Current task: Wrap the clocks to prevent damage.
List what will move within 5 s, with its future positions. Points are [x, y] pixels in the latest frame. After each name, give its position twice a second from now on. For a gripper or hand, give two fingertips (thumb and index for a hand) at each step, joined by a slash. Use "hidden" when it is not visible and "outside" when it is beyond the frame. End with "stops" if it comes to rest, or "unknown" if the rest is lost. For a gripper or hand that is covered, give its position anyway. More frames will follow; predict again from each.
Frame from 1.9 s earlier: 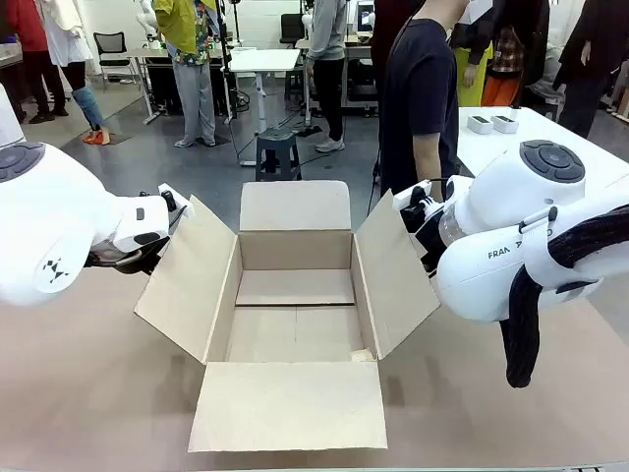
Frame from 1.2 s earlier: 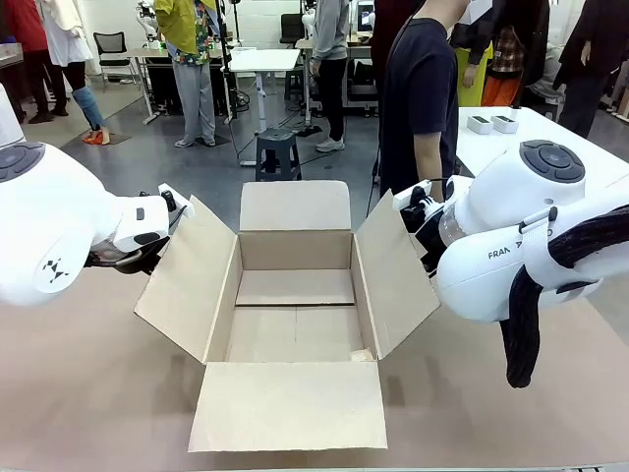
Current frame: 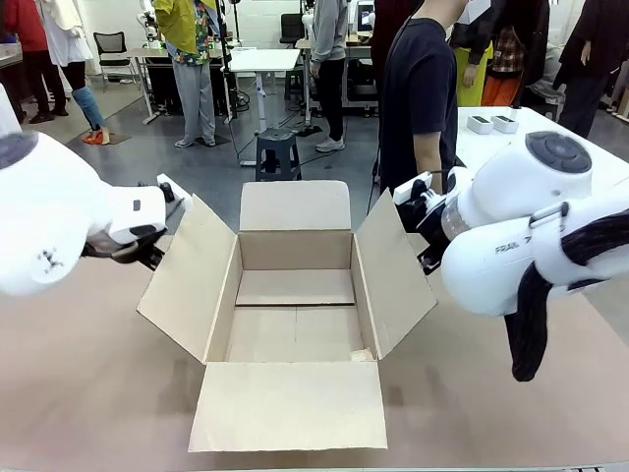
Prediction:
white digital clock: [504, 124] [504, 124] [504, 124] hidden [505, 125] [528, 133] [540, 147] [538, 153] [532, 153] [525, 153] [524, 155]
white digital clock: [480, 124] [480, 124] [480, 124] [480, 124] [480, 124] [480, 124] hidden hidden hidden [544, 152] [546, 155]
bubble wrap sheet: [501, 155] [501, 155] [501, 155] [501, 155] [501, 155] [506, 156] [508, 156] [509, 156] [509, 156] [509, 156] [515, 158]
hand on the left: outside [451, 231]/[446, 241] [461, 174]/[470, 174] outside [507, 120]/[518, 124] [533, 128]/[544, 130] [544, 140]/[558, 143] [539, 149]/[553, 153] [529, 156]/[541, 162] [518, 162]/[530, 170] [527, 164]/[537, 174]
robot's left gripper: [185, 282]/[154, 260] [112, 180]/[79, 148] [103, 156]/[69, 121] [131, 148]/[114, 126] [96, 140]/[103, 122] [68, 147]/[69, 124] [65, 148]/[66, 125] [76, 142]/[76, 137] [72, 145]/[72, 138] [68, 142]/[68, 142] [85, 142]/[85, 142]
robot's right gripper: [436, 256]/[404, 281] [514, 179]/[478, 214] [529, 166]/[491, 204] [520, 148]/[489, 189] [531, 130]/[509, 163] [549, 138]/[535, 162] [556, 136]/[541, 160] [547, 143]/[537, 161] [532, 161]/[529, 165] [534, 163]/[534, 164] [491, 168]/[491, 168]

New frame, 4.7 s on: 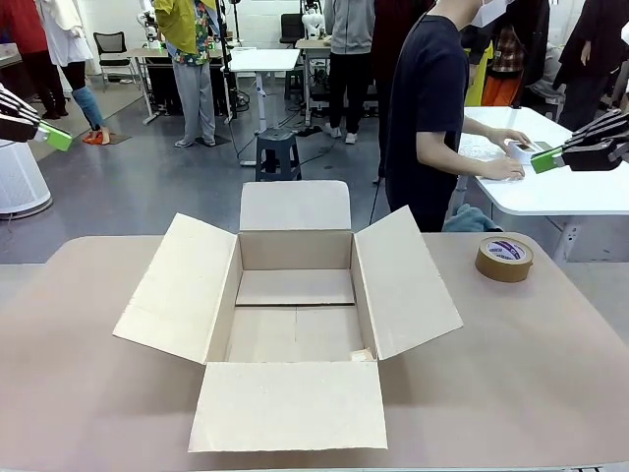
white digital clock: [522, 152] [525, 157] [529, 161] [532, 165] [535, 165] [537, 165] hidden hidden hidden hidden hidden
white digital clock: [544, 152] [547, 157] [551, 161] [554, 165] [556, 165] [557, 165] hidden hidden hidden hidden hidden
bubble wrap sheet: [509, 156] [519, 158] [528, 161] [538, 163] [543, 163] [542, 163] [537, 164] hidden [513, 141] stops
hand on the left: [514, 165]/[525, 173] [535, 163]/[544, 174] [557, 162]/[564, 175] [585, 160]/[593, 173] [612, 150]/[622, 157] [601, 149]/[609, 156] [562, 170]/[572, 177] [546, 179]/[556, 183] outside outside [519, 123]/[534, 123]
hand on the right: [508, 150]/[529, 146] [509, 146]/[527, 142] [510, 141]/[525, 138] [516, 135]/[528, 132] outside outside outside outside outside outside outside
robot's left gripper: [68, 144]/[68, 144] [111, 148]/[111, 148] [155, 227]/[155, 227] [158, 238]/[158, 238] [165, 239]/[164, 239] [170, 251]/[170, 251] [166, 264]/[166, 264] [167, 278]/[167, 278] [167, 298]/[167, 298] stops
robot's right gripper: [535, 164]/[535, 164] [422, 186]/[422, 186] [365, 216]/[364, 216] [379, 216]/[379, 216] [395, 231]/[395, 230] [393, 267]/[393, 267] [406, 268]/[406, 268] [412, 282]/[412, 282] [418, 292]/[417, 292] [412, 295]/[412, 295] [413, 296]/[413, 296]

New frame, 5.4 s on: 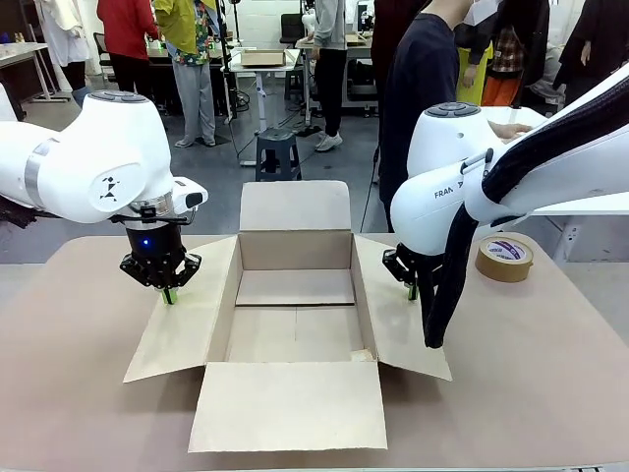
white digital clock: hidden hidden hidden hidden hidden hidden hidden [388, 184] [339, 211] [299, 280] [292, 328]
white digital clock: hidden hidden hidden hidden hidden hidden hidden [379, 173] [337, 192] [301, 253] [293, 299]
bubble wrap sheet: [506, 141] [502, 139] [497, 138] [496, 138] [496, 138] hidden hidden [385, 173] [340, 193] [303, 261] [296, 308]
hand on the left: [515, 133]/[531, 129] outside outside outside outside outside outside [360, 163]/[363, 181] [316, 176]/[306, 198] [279, 230]/[260, 258] [266, 265]/[247, 291]
hand on the right: outside outside outside outside outside outside outside [381, 155]/[395, 168] [358, 170]/[371, 191] [326, 226]/[344, 252] [318, 253]/[337, 276]

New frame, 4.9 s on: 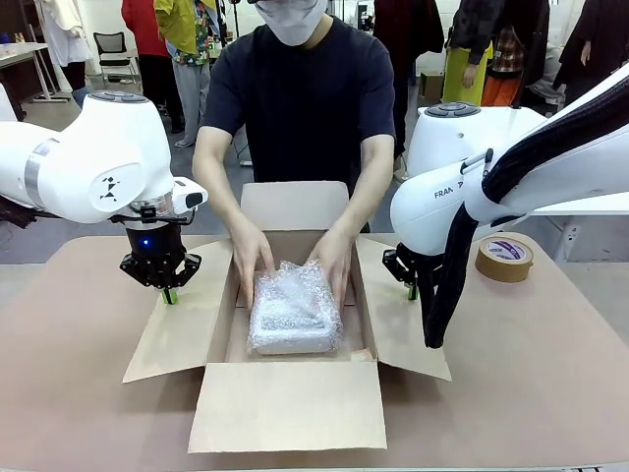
bubble wrap sheet: [296, 309] [296, 304] [300, 302] [307, 302] stops
hand on the left: [273, 275]/[251, 306] [239, 221]/[235, 233] outside outside outside outside [269, 206]/[262, 213] [242, 281]/[216, 310] [227, 325]/[204, 350] [277, 268]/[252, 308] [276, 277]/[250, 308]
hand on the right: [307, 265]/[326, 293] [362, 201]/[378, 209] outside outside outside outside [301, 228]/[315, 239] [297, 237]/[315, 258] [297, 239]/[316, 261] [298, 237]/[316, 259] [337, 226]/[344, 237]
robot's left gripper: [171, 300]/[171, 300] [171, 300]/[171, 300] [175, 279]/[175, 279] [135, 200]/[135, 200] [116, 202]/[116, 202] [66, 218]/[66, 217] [44, 226]/[44, 226] [62, 239]/[62, 238] [56, 235]/[57, 235] stops
robot's right gripper: [413, 296]/[413, 296] [413, 296]/[413, 296] [413, 291]/[413, 291] [479, 257]/[478, 258] [497, 255]/[497, 255] [535, 260]/[535, 260] [575, 276]/[575, 276] [581, 282]/[582, 282] stops

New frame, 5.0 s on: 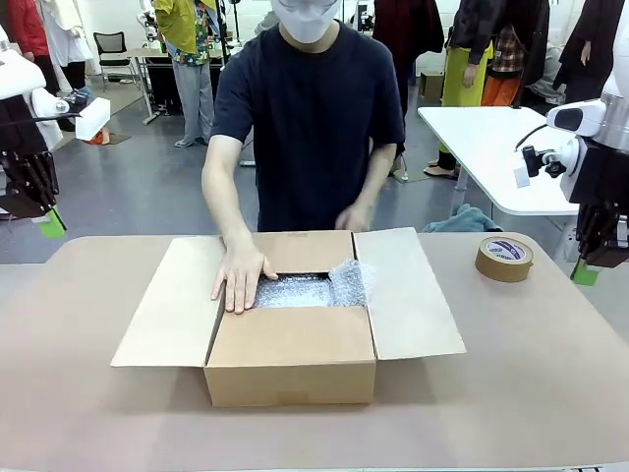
cardboard box: [291, 315] [291, 316] [292, 316] [292, 316] [292, 316] [292, 316] [292, 316] [292, 315] [292, 312] [289, 309] [280, 308]
robot's right gripper: [584, 281]/[584, 281] [584, 281]/[584, 281] [551, 259]/[552, 259] [512, 274]/[512, 275] [505, 278]/[505, 278] [493, 278]/[494, 278] [458, 298]/[458, 298] [431, 291]/[431, 291] [428, 280]/[428, 280] [411, 275]/[412, 275] [385, 273]/[385, 273]

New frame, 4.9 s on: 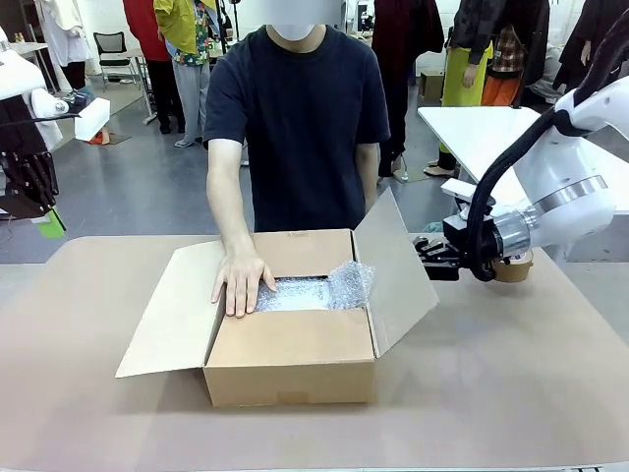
cardboard box: [284, 307] [265, 311] [263, 313] [261, 315] stops
hand on the left: [275, 289]/[251, 313] [275, 290]/[251, 313] [275, 284]/[252, 307] [275, 279]/[253, 302] [271, 271]/[251, 292] [259, 259]/[246, 276] [247, 247]/[240, 259] outside outside outside outside
robot's left gripper: [56, 236]/[56, 236] [56, 236]/[56, 236] [56, 236]/[56, 236] [56, 236]/[56, 236] [56, 236]/[56, 236] [56, 236]/[56, 236] [56, 236]/[56, 236] [73, 234]/[73, 234] [91, 280]/[91, 280] [96, 296]/[96, 296] [100, 297]/[100, 297]
robot's right gripper: [390, 274]/[390, 274] [369, 268]/[369, 268] [352, 281]/[352, 281] [342, 287]/[342, 287] [348, 283]/[348, 283] stops

